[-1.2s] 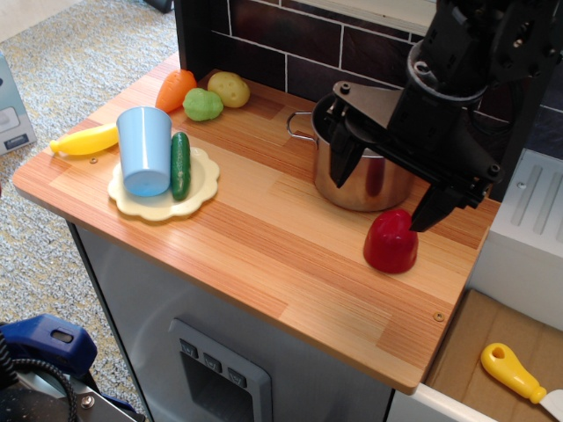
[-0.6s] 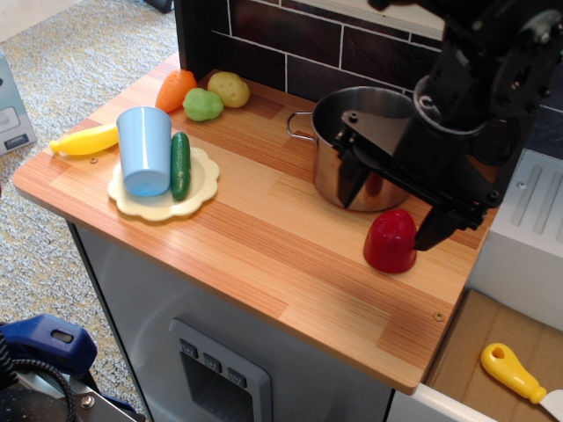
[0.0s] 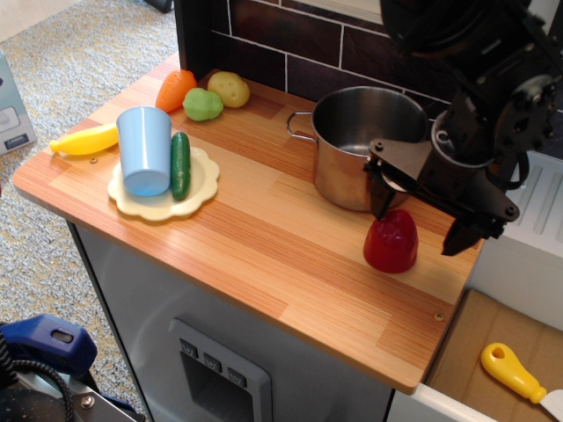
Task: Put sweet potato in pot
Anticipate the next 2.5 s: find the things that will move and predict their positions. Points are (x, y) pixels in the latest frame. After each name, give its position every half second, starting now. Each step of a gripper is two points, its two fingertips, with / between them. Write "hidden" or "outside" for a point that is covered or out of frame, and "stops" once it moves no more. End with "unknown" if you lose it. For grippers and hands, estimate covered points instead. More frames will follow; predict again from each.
red toy sweet potato: (391, 242) (399, 243) (398, 238) (395, 222) (370, 155) (360, 112)
black robot gripper: (378, 219)/(444, 254) (367, 242)/(432, 273) (364, 243)/(425, 272) (358, 230)/(416, 259) (331, 161)/(384, 195) (325, 114)/(369, 151)

